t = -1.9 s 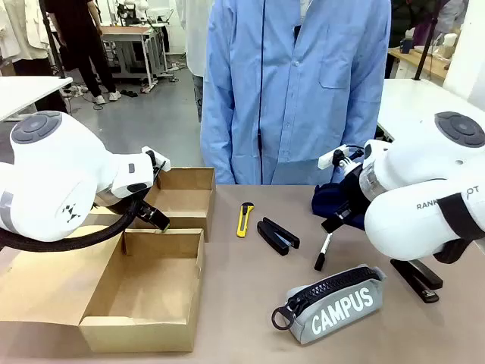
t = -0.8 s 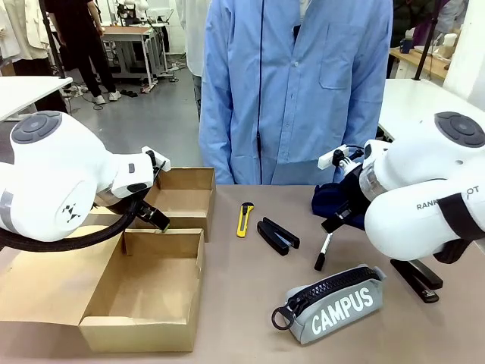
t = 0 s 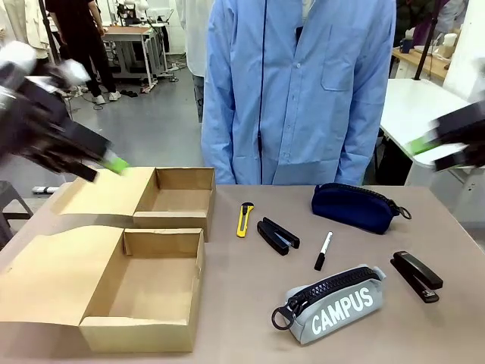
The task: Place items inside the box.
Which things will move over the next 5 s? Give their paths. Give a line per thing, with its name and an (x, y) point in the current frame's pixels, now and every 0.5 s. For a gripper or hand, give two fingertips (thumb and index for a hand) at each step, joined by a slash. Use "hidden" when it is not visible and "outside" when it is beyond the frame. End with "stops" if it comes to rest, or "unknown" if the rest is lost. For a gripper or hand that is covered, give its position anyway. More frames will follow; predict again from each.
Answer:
black stapler: (417, 277) (417, 277) (417, 277) (417, 277) (417, 277) (417, 277) (371, 232) (313, 175) (252, 152) (181, 188) (166, 198)
hand on the left: outside outside outside outside outside outside outside (287, 139)/(283, 158) (253, 146)/(244, 163) (188, 187)/(174, 193) outside
hand on the right: outside outside outside (331, 191)/(333, 202) (349, 165)/(346, 175) (387, 248)/(418, 264) (354, 224)/(385, 239) (303, 168)/(323, 180) (275, 128)/(274, 149) (307, 154)/(302, 170) outside
robot's left gripper: (124, 166)/(100, 173) outside outside stops
robot's right gripper: (444, 168)/(421, 148) outside outside outside outside outside outside outside outside (454, 234)/(441, 217) (465, 236)/(446, 223)

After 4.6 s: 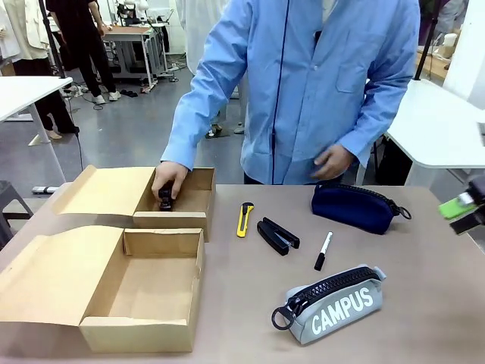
navy blue pencil case: (355, 208) (355, 208) (355, 208) (355, 208) (355, 208) (355, 208) (355, 208) (345, 193) hidden hidden (184, 173)
hand on the left: (174, 197)/(159, 200) outside outside outside outside outside outside (253, 171)/(247, 184) (270, 155)/(266, 169) (253, 147)/(246, 161) (204, 153)/(193, 165)
hand on the right: (316, 162)/(311, 176) outside outside outside outside outside (355, 190)/(358, 209) (348, 184)/(357, 193) outside outside outside
robot's right gripper: (464, 231)/(453, 212) (451, 233)/(426, 226) (357, 220)/(330, 236) (338, 215)/(312, 232) (298, 214)/(278, 230) (292, 225)/(274, 241) (290, 235)/(278, 245) stops

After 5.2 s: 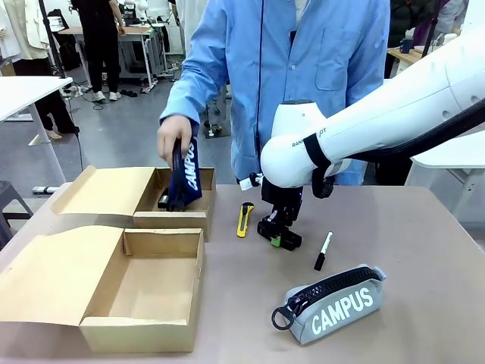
black stapler with silver magazine: (280, 234) (282, 231) (292, 242) (296, 266) (224, 264) (152, 262) (150, 263) (147, 271) (143, 285) (139, 299) (139, 299)
navy blue pencil case: (184, 173) (190, 188) (194, 197) (194, 196) (194, 196) (194, 196) hidden hidden hidden hidden (194, 196)
hand on the left: (184, 155)/(172, 166) (196, 182)/(181, 189) (203, 190)/(183, 198) (202, 177)/(178, 187) outside outside outside outside outside outside (256, 217)/(248, 228)
robot's right gripper: (290, 238)/(281, 244) (290, 235)/(281, 242) (300, 240)/(285, 242) (321, 275)/(299, 273) (291, 271)/(269, 267) (166, 267)/(144, 260) (161, 266)/(140, 261) (159, 268)/(140, 263) (155, 283)/(130, 278) (158, 281)/(124, 275) (160, 277)/(118, 268)

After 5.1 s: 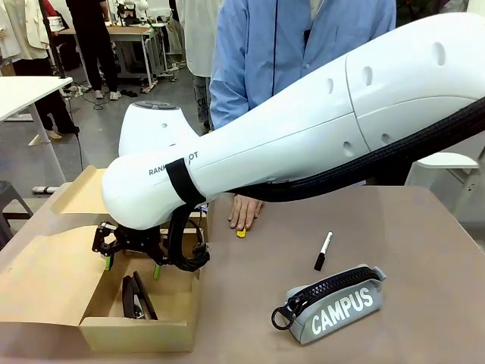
yellow utility knife: (244, 219) (244, 219) (249, 199) (197, 199) (157, 200) stops
hand on the left: (256, 217)/(248, 228) (252, 212)/(246, 226) outside outside (170, 187)/(157, 200) (178, 176)/(162, 187) (235, 158)/(230, 166) (229, 187)/(224, 195) outside outside outside
robot's right gripper: (160, 274)/(117, 266) (157, 286)/(109, 280) (159, 299)/(107, 294) (191, 281)/(140, 270) (255, 258)/(217, 222) (255, 258)/(217, 222) (255, 258)/(217, 222) (293, 247)/(265, 204) (441, 216)/(431, 159) outside outside

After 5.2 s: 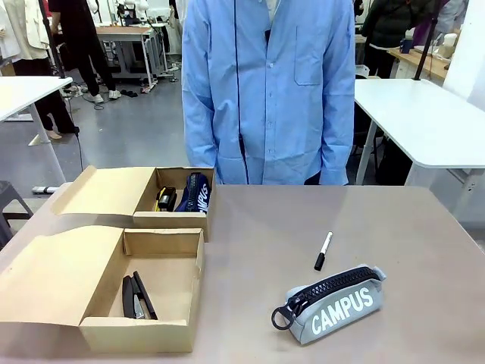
white marker with black cap: (324, 251) (324, 251) (324, 251) (324, 251) (297, 212) (271, 173) (241, 169) (207, 189) (174, 208) stops
hand on the left: outside outside outside outside outside (264, 155)/(265, 161) (249, 158)/(246, 165) (225, 164)/(213, 172) (200, 170)/(181, 179) (231, 175)/(223, 181) outside
hand on the right: outside (317, 187)/(320, 196) (316, 197)/(318, 212) (312, 244)/(315, 268) (302, 208)/(305, 228) (291, 171)/(294, 188) outside outside outside outside outside
robot's right gripper: outside outside (401, 226)/(381, 208) outside outside outside (406, 230)/(410, 231) (387, 245)/(391, 256) (347, 243)/(350, 273) (337, 264)/(343, 296) (338, 281)/(348, 312)

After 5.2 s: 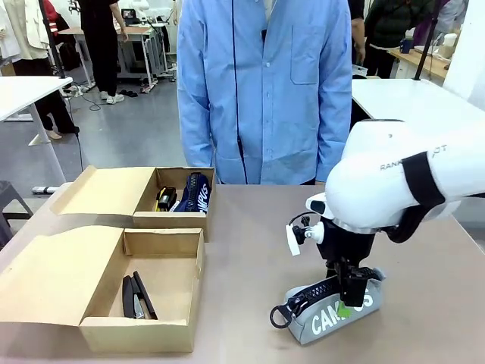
gray CAMPUS pencil case: (334, 306) (337, 311) (340, 314) (350, 309) (374, 290) (396, 232) (383, 236) (332, 224) (360, 218) (376, 222) (365, 231)
cardboard box with hinged lid: (138, 199) (138, 199) (138, 199) (138, 199) (139, 197) (145, 187) (173, 189) (174, 199) stops
hand on the left: outside outside outside outside (161, 155)/(156, 161) (133, 130)/(136, 146) (178, 113)/(170, 138) (213, 163)/(201, 164) (214, 168)/(204, 170) (212, 169)/(205, 173) (211, 168)/(205, 174)
hand on the right: outside outside outside (275, 165)/(275, 174) (150, 168)/(142, 185) (114, 167)/(104, 202) (169, 151)/(155, 176) (198, 190)/(203, 208) (197, 191)/(206, 211) (199, 195)/(210, 214) (200, 199)/(214, 217)
robot's right gripper: (335, 287)/(345, 317) (338, 308)/(341, 315) (345, 312)/(346, 313) (351, 308)/(352, 310) (385, 305)/(385, 306) (398, 235)/(396, 234) (393, 237)/(391, 236) (327, 227)/(324, 225) (367, 213)/(365, 211) (377, 223)/(375, 221) (341, 223)/(339, 221)

